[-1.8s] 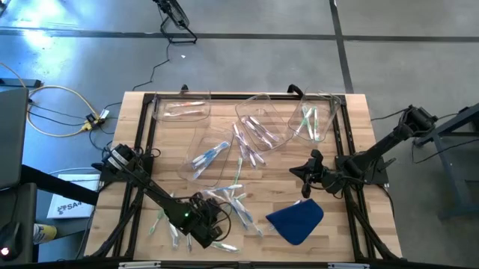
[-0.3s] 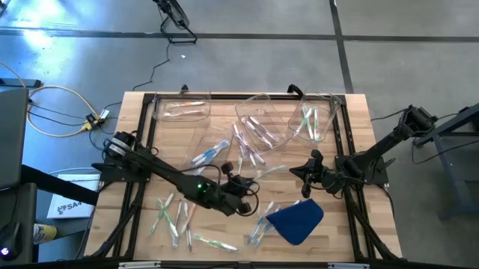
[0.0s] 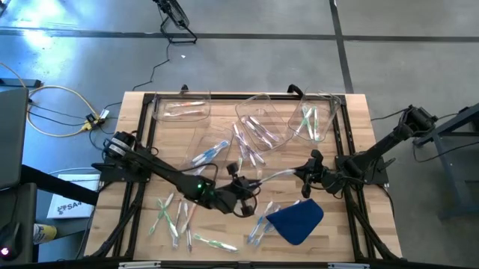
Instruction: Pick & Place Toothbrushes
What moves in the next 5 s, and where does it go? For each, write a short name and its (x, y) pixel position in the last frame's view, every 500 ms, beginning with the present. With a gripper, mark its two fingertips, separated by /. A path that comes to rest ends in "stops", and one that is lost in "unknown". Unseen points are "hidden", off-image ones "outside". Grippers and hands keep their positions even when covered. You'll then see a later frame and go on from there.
robot's right gripper: (290, 170)/(290, 170) (289, 174)/(289, 174) (286, 181)/(286, 181) (288, 184)/(287, 177) (284, 187)/(281, 175) (273, 188)/(270, 177) (272, 184)/(271, 181) stops

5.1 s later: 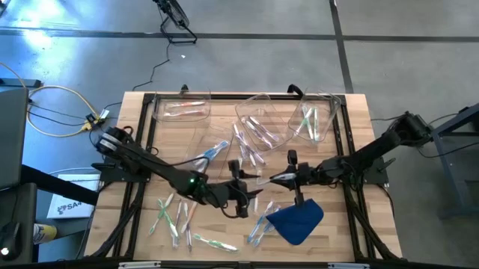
green and white wrapped toothbrush: (277, 179) (293, 158) (309, 136) (313, 116) (310, 113) (309, 115) (308, 116) stops
robot's right gripper: (270, 180)/(270, 179) (280, 166)/(281, 166) (304, 135)/(305, 135) (312, 113)/(313, 113) (306, 114)/(306, 113) (304, 119)/(305, 119) (304, 118)/(306, 117) (306, 111)/(312, 110) (310, 114)/(317, 113) (310, 109)/(317, 108) (311, 106)/(317, 104)

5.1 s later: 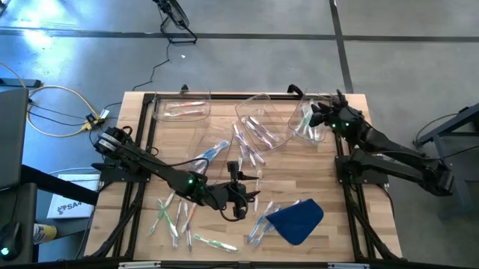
robot's left gripper: (259, 178)/(260, 191) (259, 177)/(260, 190) (258, 177)/(260, 189) (258, 177)/(260, 189) (258, 177)/(260, 189) (258, 177)/(260, 189) (253, 194)/(253, 207) (232, 214)/(233, 224) (226, 231)/(227, 234) (199, 228)/(199, 228) (190, 229)/(190, 229)
robot's right gripper: (312, 105)/(318, 104) (304, 119)/(306, 116) (301, 136)/(301, 136) (294, 148)/(294, 147) (287, 168)/(287, 168) (285, 183)/(285, 183) (286, 192)/(286, 191) stops

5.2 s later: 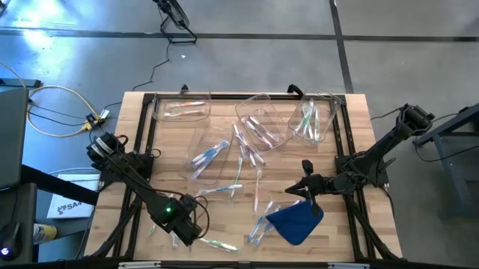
robot's left gripper: (183, 221)/(183, 221) (182, 220)/(187, 225) (183, 219)/(189, 224) (183, 219)/(190, 225) (184, 219)/(190, 225) (184, 220)/(190, 226) (185, 221)/(191, 227) (190, 224)/(196, 231) (187, 220)/(193, 226) (185, 218)/(191, 224) (183, 216)/(189, 222)

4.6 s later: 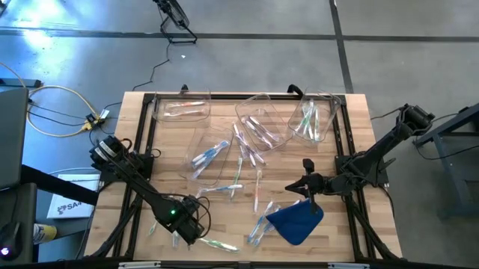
orange and white wrapped toothbrush: hidden hidden hidden hidden (195, 213) (199, 218) (203, 222) (208, 216) (216, 195) (223, 173) (220, 143)
robot's left gripper: (184, 217)/(190, 223) (183, 216)/(189, 222) (185, 217)/(187, 220) (186, 219)/(187, 219) (186, 220)/(186, 220) (191, 230)/(191, 230) (192, 232)/(192, 232) (198, 229)/(198, 229) (214, 215)/(214, 215) (226, 180)/(226, 180) (205, 140)/(205, 140)

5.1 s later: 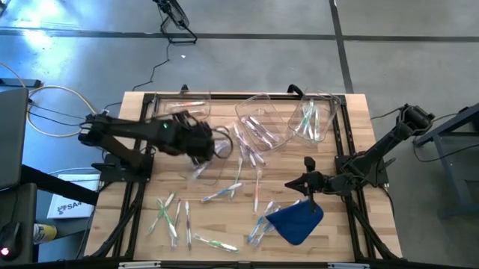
orange and white wrapped toothbrush: (216, 134) (195, 108) (186, 103) (184, 104) (184, 106) (184, 112) (184, 112) hidden (184, 112) stops
robot's left gripper: (200, 132)/(200, 132) (181, 104)/(181, 104) (177, 102)/(177, 102) (174, 105)/(174, 105) (176, 103)/(176, 104) (176, 99)/(180, 102) (193, 93)/(196, 98) (214, 109)/(215, 115) (235, 140)/(235, 148) (237, 156)/(236, 164) (238, 156)/(236, 164)

